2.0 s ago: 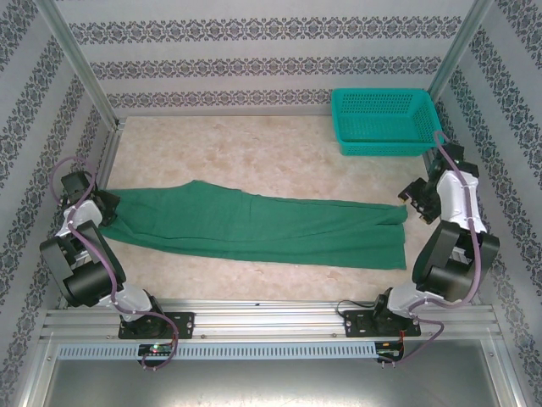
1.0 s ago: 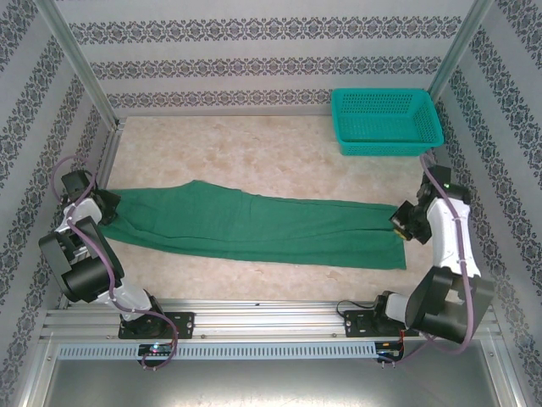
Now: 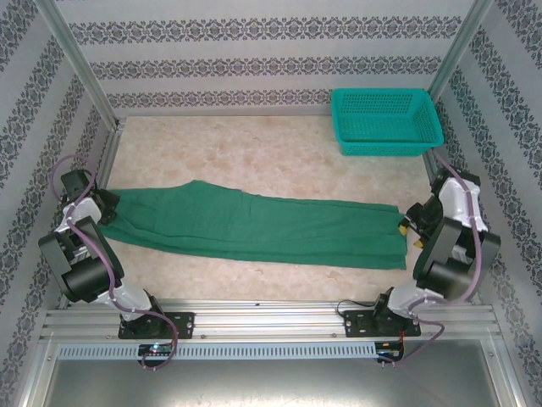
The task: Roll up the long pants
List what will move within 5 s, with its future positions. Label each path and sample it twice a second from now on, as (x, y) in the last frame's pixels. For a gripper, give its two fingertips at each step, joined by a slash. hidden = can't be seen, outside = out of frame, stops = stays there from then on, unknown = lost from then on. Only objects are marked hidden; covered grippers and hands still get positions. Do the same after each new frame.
green long pants: (254, 226) (254, 226) (253, 225) (252, 224) (251, 223) (251, 223) (252, 212) (254, 207) stops
robot's left gripper: (108, 213)/(113, 200) (110, 209)/(112, 206) (110, 208)/(110, 208) (112, 195)/(124, 179) (151, 191)/(153, 190) (154, 196)/(155, 196) (154, 199)/(154, 199) (153, 192)/(159, 186) stops
robot's right gripper: (404, 234)/(415, 244) (396, 217)/(397, 218) (383, 216)/(383, 216) (380, 206)/(380, 207) (365, 207)/(366, 207) (361, 222)/(362, 223) (361, 201)/(361, 201) (379, 182)/(394, 191) (388, 201)/(403, 210) (397, 212)/(397, 213) (400, 222)/(415, 230)

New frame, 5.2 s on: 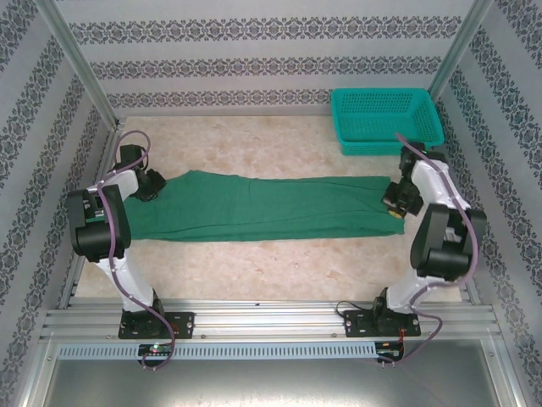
robot's left gripper: (156, 191)/(162, 185) (156, 194)/(162, 188) (157, 193)/(163, 188) (158, 192)/(163, 187) (158, 192)/(162, 188) (159, 192)/(161, 190) (158, 192)/(159, 192) (148, 193)/(157, 186) (129, 190)/(137, 183) (138, 213)/(148, 204) (133, 222)/(141, 213)
robot's right gripper: (395, 215)/(396, 215) (371, 209)/(372, 209) (373, 237)/(374, 238) (384, 212)/(395, 219) (390, 201)/(402, 209) (400, 202)/(400, 203) (414, 172)/(414, 172) (400, 166)/(417, 180) (355, 185)/(355, 185) (345, 204)/(345, 205) (373, 204)/(373, 204)

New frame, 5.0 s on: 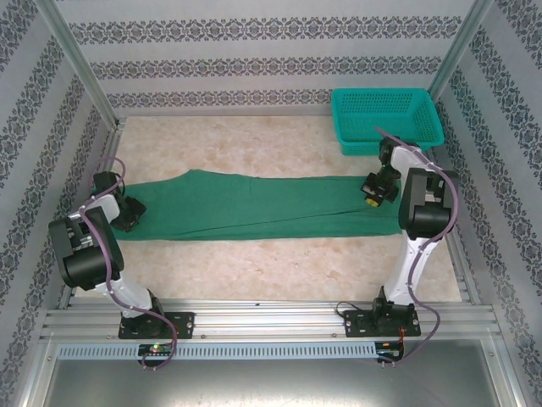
green long pants: (257, 206) (258, 205) (260, 203) (269, 203) (277, 204) (250, 204) (237, 203) stops
robot's left gripper: (132, 223)/(140, 213) (143, 216)/(152, 207) (151, 208)/(160, 200) (140, 216)/(149, 207) (139, 213)/(148, 203) (148, 209)/(156, 200) (153, 211)/(161, 201) (187, 199)/(197, 191) (164, 194)/(178, 185) (165, 205)/(178, 196) (138, 220)/(153, 206)
robot's right gripper: (372, 204)/(372, 204) (400, 203)/(421, 218) (391, 221)/(414, 241) (406, 228)/(406, 229) (439, 220)/(440, 221) (326, 176)/(327, 176) (211, 195)/(224, 193) (252, 188)/(280, 192) (262, 188)/(290, 194) stops

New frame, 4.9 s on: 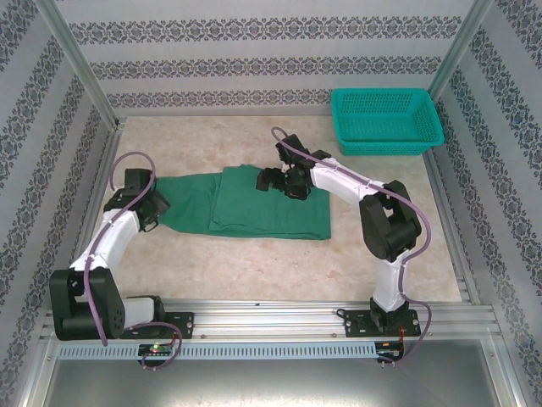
green long pants: (239, 203) (238, 203) (237, 203) (235, 203) (233, 203) (235, 203) (235, 203) (235, 203) (225, 203) (212, 202) (207, 202)
robot's left gripper: (144, 218)/(160, 205) (138, 229)/(152, 213) (140, 215)/(141, 214) (121, 209)/(132, 198) (191, 205)/(204, 197) (205, 193)/(220, 188) (212, 199)/(223, 195) (217, 197)/(218, 197) (166, 181)/(166, 181) (131, 178)/(139, 171) (157, 188)/(166, 183)
robot's right gripper: (263, 188)/(289, 194) (263, 189)/(289, 196) (264, 190)/(289, 198) (264, 192)/(289, 201) (264, 192)/(288, 201) (264, 193)/(289, 202) (264, 193)/(289, 202) (267, 191)/(291, 201) (292, 173)/(315, 187) (285, 180)/(308, 193) (280, 184)/(291, 189)

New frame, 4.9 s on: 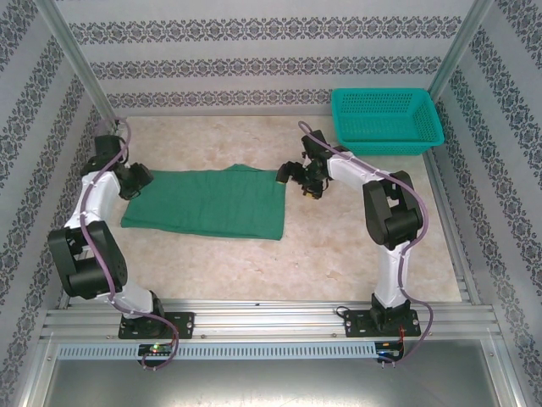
green long pants: (207, 202) (212, 201) (232, 196) (249, 188) stops
robot's left gripper: (138, 187)/(148, 179) (169, 201)/(176, 197) (200, 175)/(200, 175) (237, 152)/(238, 152) (235, 152)/(259, 152) (230, 146)/(258, 151) (235, 219)/(254, 245) (236, 238)/(252, 264) (236, 243)/(251, 267) (244, 243)/(250, 252) (260, 243)/(266, 249)
robot's right gripper: (281, 182)/(304, 194) (277, 183)/(283, 185) (300, 203)/(300, 203) (283, 235)/(284, 236) (276, 239)/(304, 235) (295, 220)/(325, 219) (319, 202)/(347, 210) (315, 201)/(342, 211) (316, 204)/(343, 214) stops

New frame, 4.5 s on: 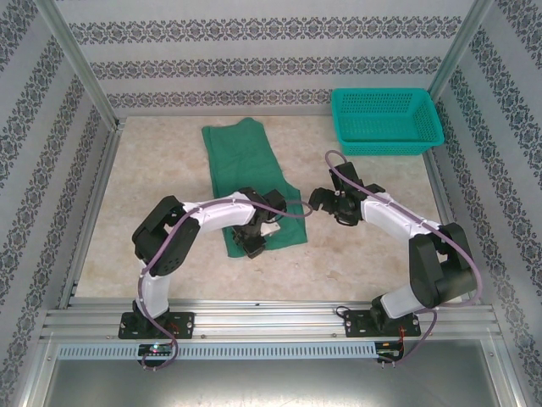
robot's left gripper: (244, 243)/(251, 253) (259, 243)/(265, 249) (260, 241)/(272, 252) (247, 243)/(259, 255) (246, 245)/(257, 257) (258, 248)/(259, 248) (275, 247)/(276, 247) (262, 230)/(264, 229) (257, 230)/(262, 230) (243, 214)/(251, 217) (268, 222)/(275, 229)
robot's right gripper: (316, 204)/(342, 214) (317, 206)/(342, 217) (312, 224)/(331, 236) (293, 228)/(311, 241) (292, 229)/(310, 242) (302, 220)/(319, 234) (314, 204)/(331, 218) (318, 199)/(318, 199) (293, 210)/(293, 210) (286, 196)/(287, 196) (285, 200)/(285, 200)

